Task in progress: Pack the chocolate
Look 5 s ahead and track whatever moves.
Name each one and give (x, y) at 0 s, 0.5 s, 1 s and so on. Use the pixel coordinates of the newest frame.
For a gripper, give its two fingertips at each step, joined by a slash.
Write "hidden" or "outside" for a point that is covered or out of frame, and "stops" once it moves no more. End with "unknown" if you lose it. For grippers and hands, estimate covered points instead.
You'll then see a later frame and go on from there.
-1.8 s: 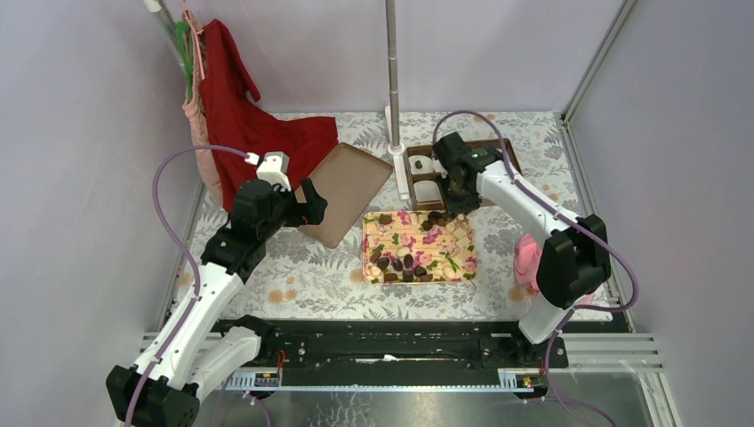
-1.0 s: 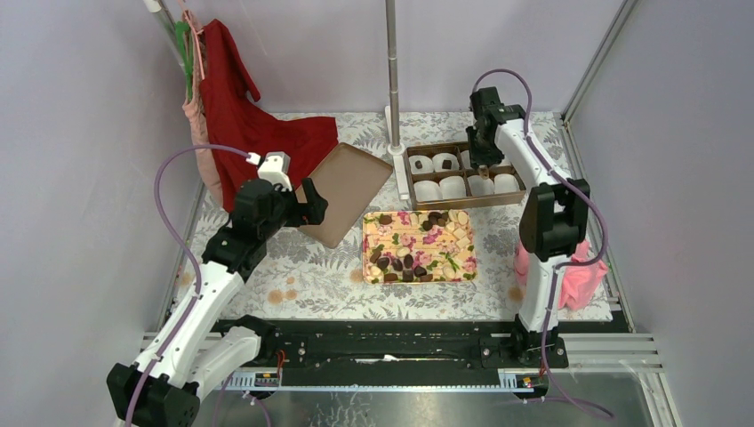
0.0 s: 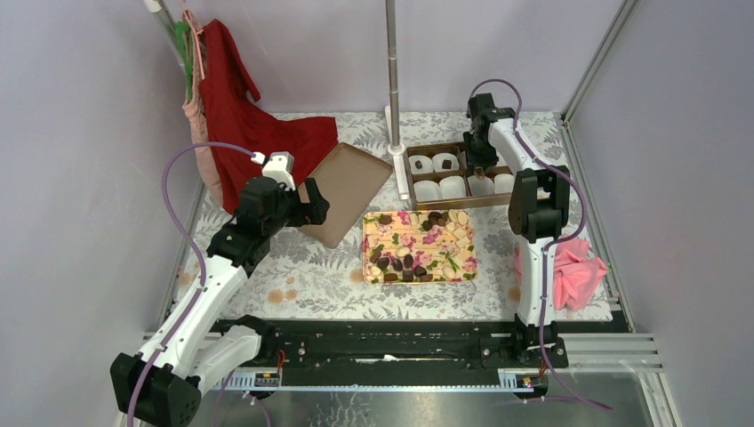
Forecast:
robot's left gripper: (296, 203)/(328, 203) (296, 203)/(328, 203) (296, 203)/(328, 203) (296, 203)/(328, 202) (309, 209)/(338, 203) (348, 214)/(373, 207) (377, 218)/(401, 208) (385, 219)/(408, 206) (388, 218)/(411, 206) (394, 206)/(417, 193) (392, 214)/(416, 201)
robot's right gripper: (472, 173)/(482, 172) (471, 172)/(482, 171) (470, 172)/(483, 171) (473, 177)/(486, 176) (451, 196)/(465, 194) (424, 220)/(437, 216) (418, 226)/(430, 221) (419, 226)/(431, 222) (421, 224)/(432, 219) stops

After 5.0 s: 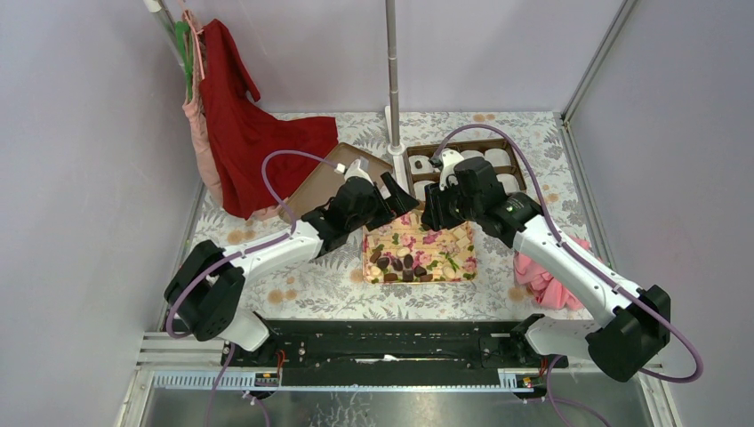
robot's left gripper: (392, 215)/(416, 201) (373, 209)/(400, 198) (333, 203)/(365, 195) (300, 184)/(335, 180) (290, 190)/(325, 188) (287, 189)/(323, 187) (280, 203)/(315, 201) (281, 211)/(316, 209) stops
robot's right gripper: (421, 219)/(433, 215) (428, 227)/(440, 222) (431, 234)/(443, 230) (430, 238)/(442, 234) (430, 236)/(440, 233) (431, 231)/(440, 228) (443, 206)/(453, 203) (481, 176)/(491, 175) (494, 163)/(503, 162) stops

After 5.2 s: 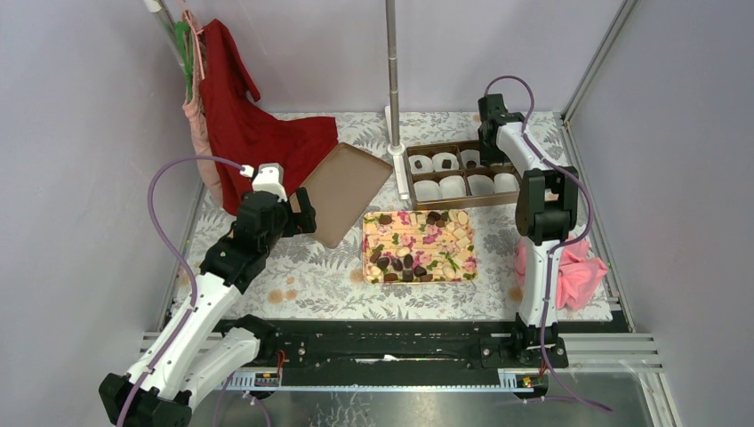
white chocolate piece: (462, 242) (462, 242) (462, 242) (462, 242) (462, 242) hidden hidden hidden hidden (502, 184) (504, 187)
robot's right gripper: (490, 166)/(502, 165) (492, 165)/(505, 165) (467, 196)/(480, 194) (458, 227)/(471, 225) (459, 236)/(472, 234) (459, 242)/(472, 240) (459, 246)/(470, 244) (461, 233)/(471, 232) (473, 197)/(484, 196) (494, 185)/(504, 185) (498, 189)/(508, 190)

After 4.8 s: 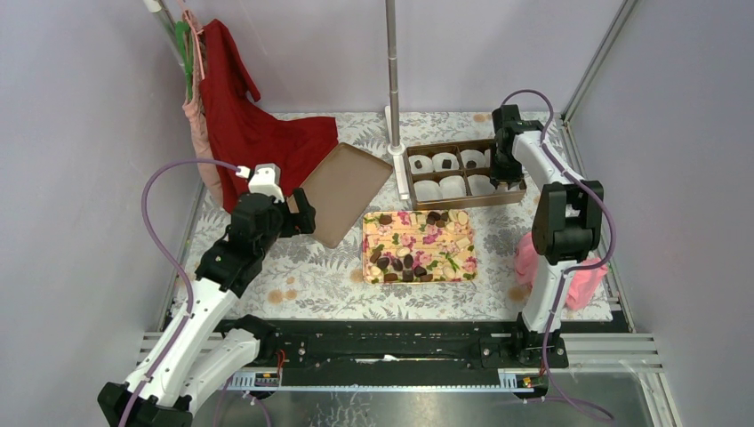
robot's right gripper: (497, 187)/(507, 188) (500, 190)/(510, 190) (500, 190)/(512, 190) (500, 187)/(512, 187) (484, 193)/(498, 193) (465, 219)/(478, 217) (457, 237)/(470, 234) (453, 241)/(466, 238) (449, 238)/(462, 235) (452, 237)/(463, 234) (456, 214)/(466, 211)

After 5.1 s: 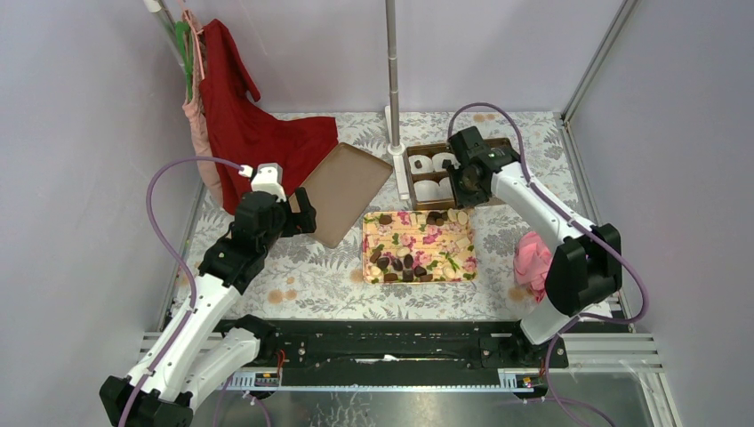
robot's right gripper: (460, 207)/(470, 205) (482, 193)/(492, 192) (478, 193)/(488, 192) (476, 192)/(488, 192) (477, 190)/(491, 189) (467, 206)/(480, 205) (452, 230)/(465, 227) (443, 238)/(454, 235) (441, 235)/(452, 232) stops

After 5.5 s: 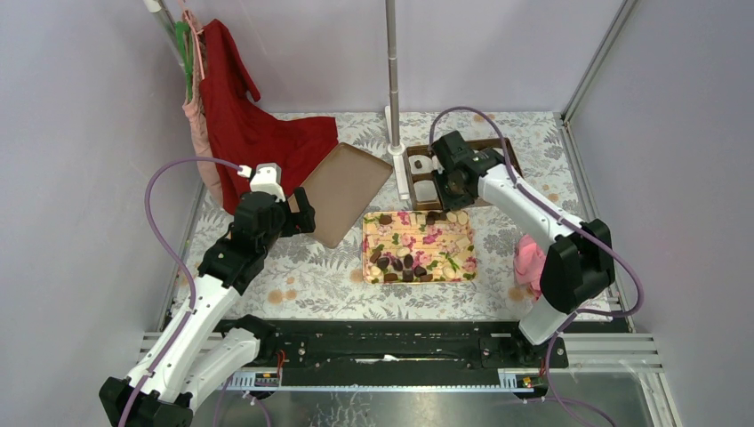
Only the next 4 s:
robot's right gripper: (446, 211)/(455, 208) (455, 194)/(464, 192) (454, 194)/(463, 192) (454, 195)/(463, 193) (453, 195)/(465, 192) (457, 193)/(471, 190) (453, 222)/(466, 219) (439, 233)/(451, 229) (436, 236)/(448, 232)

